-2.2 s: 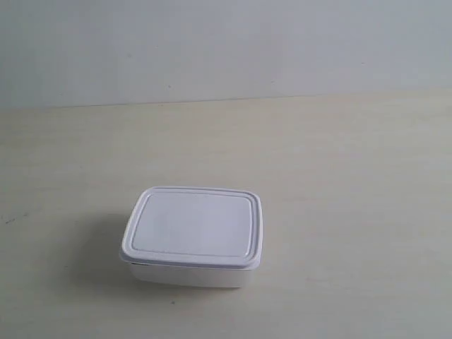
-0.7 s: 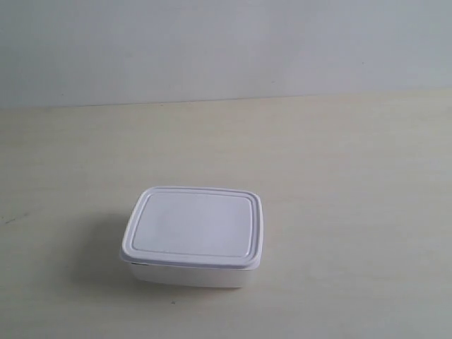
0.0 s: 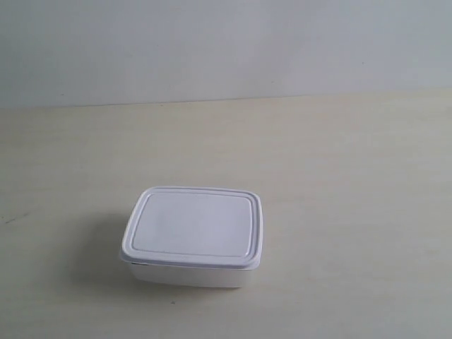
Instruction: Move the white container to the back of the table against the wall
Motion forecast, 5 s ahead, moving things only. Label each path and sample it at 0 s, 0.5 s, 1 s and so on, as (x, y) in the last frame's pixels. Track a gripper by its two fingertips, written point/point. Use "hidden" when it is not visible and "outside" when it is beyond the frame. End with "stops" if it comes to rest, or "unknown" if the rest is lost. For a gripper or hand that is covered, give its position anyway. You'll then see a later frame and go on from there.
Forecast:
white lidded container: (193, 237) (193, 237) (193, 237) (193, 237) (193, 237) (193, 237) (196, 230) (199, 217) (204, 200) (207, 184) (206, 169)
robot's left gripper: outside outside outside (83, 260)/(84, 261) (126, 289)/(127, 289) (147, 296)/(147, 296) (162, 272)/(163, 272) (172, 251)/(173, 250) (182, 236)/(183, 236) (190, 222)/(191, 222) (186, 187)/(186, 186)
robot's right gripper: outside outside (347, 152)/(349, 151) (299, 268)/(300, 268) (257, 304)/(258, 304) (239, 302)/(240, 303) (246, 281)/(247, 281) (231, 269)/(232, 270) (221, 236)/(222, 237) (219, 215)/(220, 216) (225, 195)/(226, 195)

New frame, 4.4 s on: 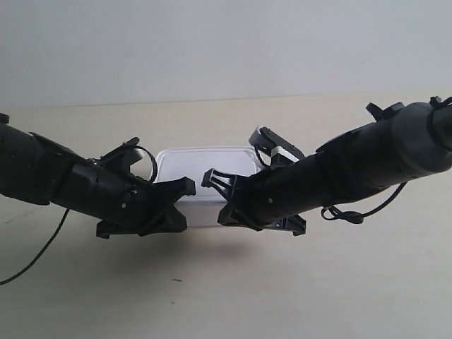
white lidded container: (207, 186) (206, 172) (206, 158) (207, 146) (210, 138) (213, 130) (216, 123) (219, 119) (220, 116) (219, 112) (219, 108)
robot's left gripper: (189, 224)/(189, 224) (188, 195)/(188, 195) (184, 176)/(185, 176) (187, 173)/(188, 173) (191, 163)/(192, 163) (194, 152)/(195, 152) (197, 147)/(198, 147) (198, 139)/(199, 139) (202, 137)/(202, 137) (197, 133)/(198, 133) (194, 127)/(195, 127)
robot's right gripper: (220, 220)/(221, 220) (228, 196)/(229, 197) (216, 186)/(217, 186) (219, 174)/(219, 175) (217, 162)/(218, 162) (222, 155)/(223, 156) (228, 151)/(229, 151) (233, 143)/(233, 144) (231, 142)/(232, 142) (231, 129)/(231, 130) (232, 126)/(232, 126)

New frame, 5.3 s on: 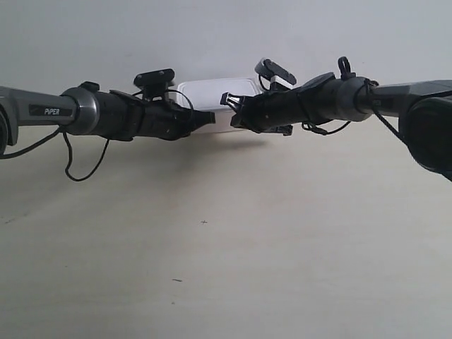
robot's left gripper: (196, 125)/(197, 125) (187, 112)/(187, 112) (173, 143)/(174, 143) (147, 152)/(148, 152) (130, 161)/(131, 161) stops
robot's right gripper: (233, 122)/(234, 123) (234, 126)/(234, 126) (229, 117)/(229, 117) (227, 117)/(228, 117) (215, 119)/(215, 119) (214, 122)/(214, 122) (220, 119)/(221, 118) (213, 117)/(214, 116) (211, 118)/(211, 117) (210, 115)/(210, 114) (210, 120)/(211, 119)

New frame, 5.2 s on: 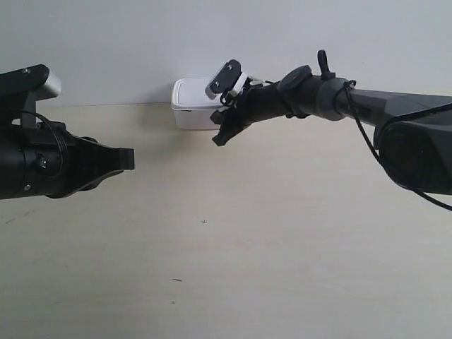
robot's left gripper: (125, 162)/(126, 162) (113, 136)/(114, 136) (24, 30)/(25, 29) outside outside (10, 264)/(10, 264) outside outside outside outside outside
robot's right gripper: (215, 120)/(215, 119) (241, 86)/(241, 85) (263, 38)/(264, 38) outside outside outside outside outside (445, 253)/(446, 253) (448, 252)/(448, 252) outside

